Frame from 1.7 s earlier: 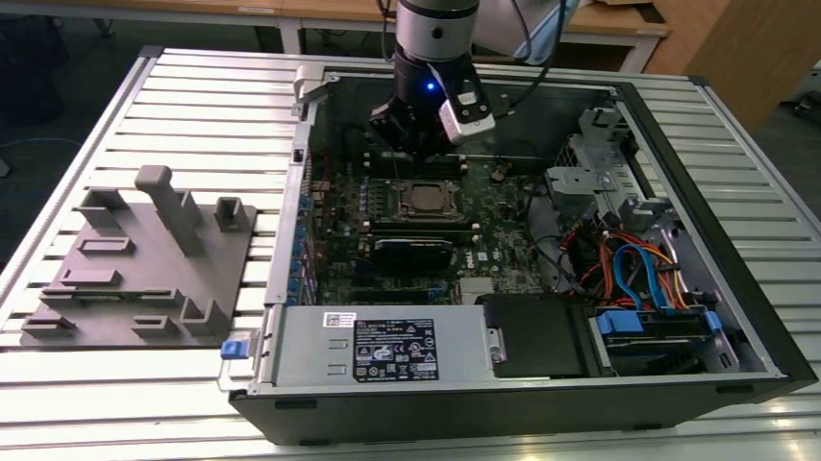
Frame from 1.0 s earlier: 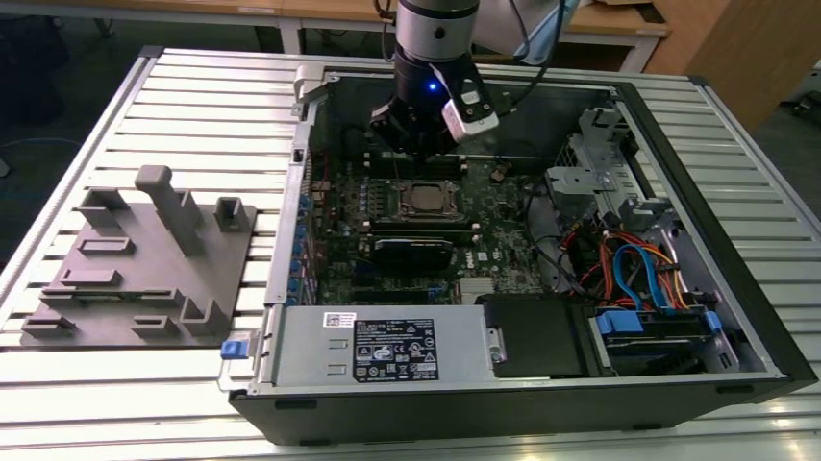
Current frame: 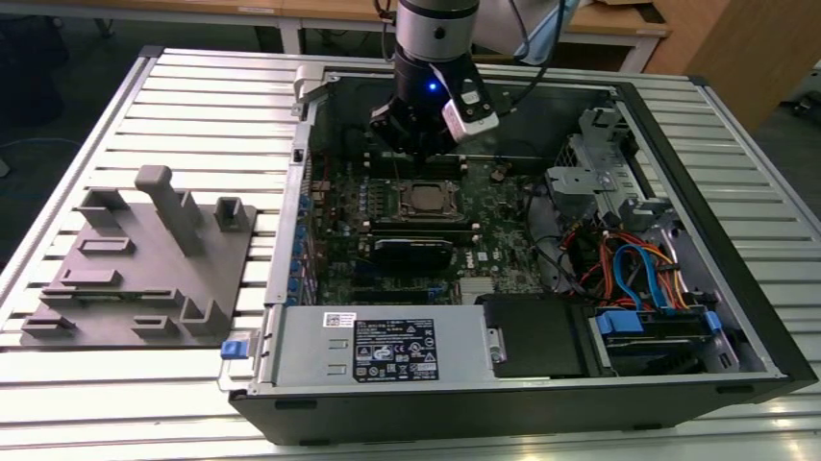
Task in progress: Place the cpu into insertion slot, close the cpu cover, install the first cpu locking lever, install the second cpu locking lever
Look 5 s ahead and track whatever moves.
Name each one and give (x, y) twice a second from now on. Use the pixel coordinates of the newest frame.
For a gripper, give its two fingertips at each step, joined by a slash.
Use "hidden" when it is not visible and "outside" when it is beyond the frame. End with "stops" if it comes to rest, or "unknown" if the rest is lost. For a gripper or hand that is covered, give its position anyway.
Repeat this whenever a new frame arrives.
gripper: (416, 181)/(416, 181) (416, 182)/(415, 181) (414, 182)/(414, 182) (407, 181)/(407, 181) (397, 181)/(397, 181) (390, 181)/(390, 181) (388, 181)/(388, 181) (388, 180)/(388, 180) (388, 176)/(387, 176) (384, 172)/(383, 172) (382, 169)/(382, 169)

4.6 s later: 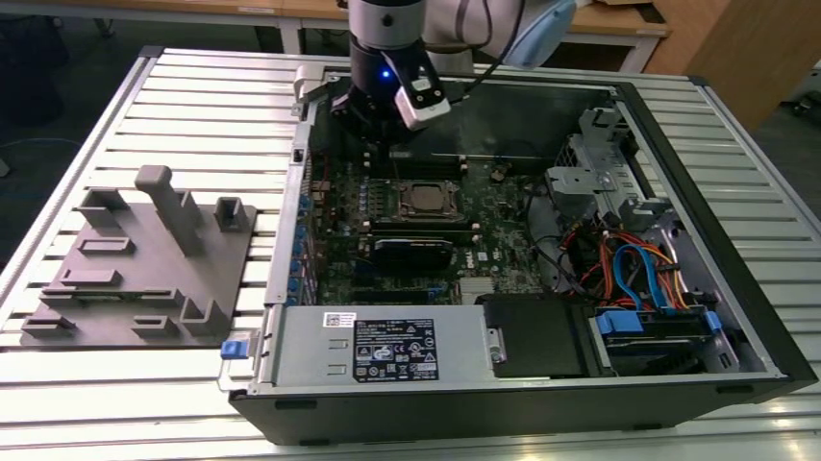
metal CPU locking lever: (395, 168) (395, 168) (396, 168) (397, 167) (403, 165) (416, 168) stops
gripper: (383, 171)/(383, 171) (382, 168)/(382, 168) (382, 165)/(382, 165) (386, 164)/(385, 164) (394, 164)/(393, 164) (403, 164)/(403, 164) stops

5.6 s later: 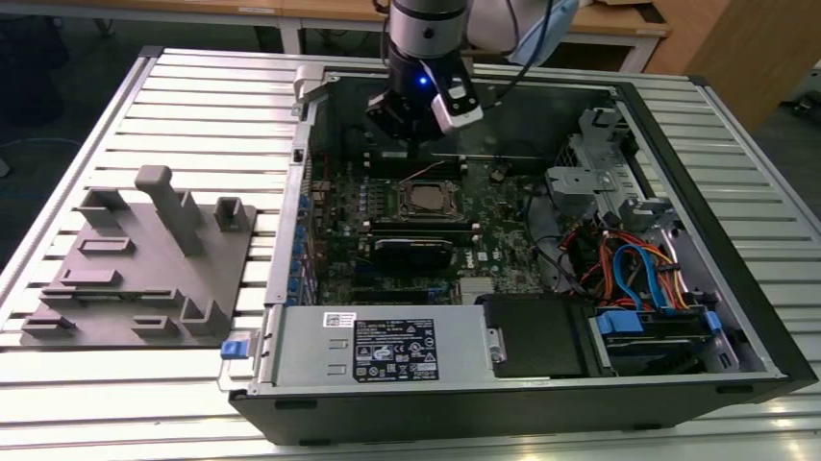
gripper: (410, 165)/(410, 165) (412, 166)/(411, 166) (415, 169)/(414, 169) (418, 170)/(417, 170) (420, 171)/(420, 171) (423, 172)/(422, 172) (424, 173)/(424, 173) (426, 174)/(426, 174) stops

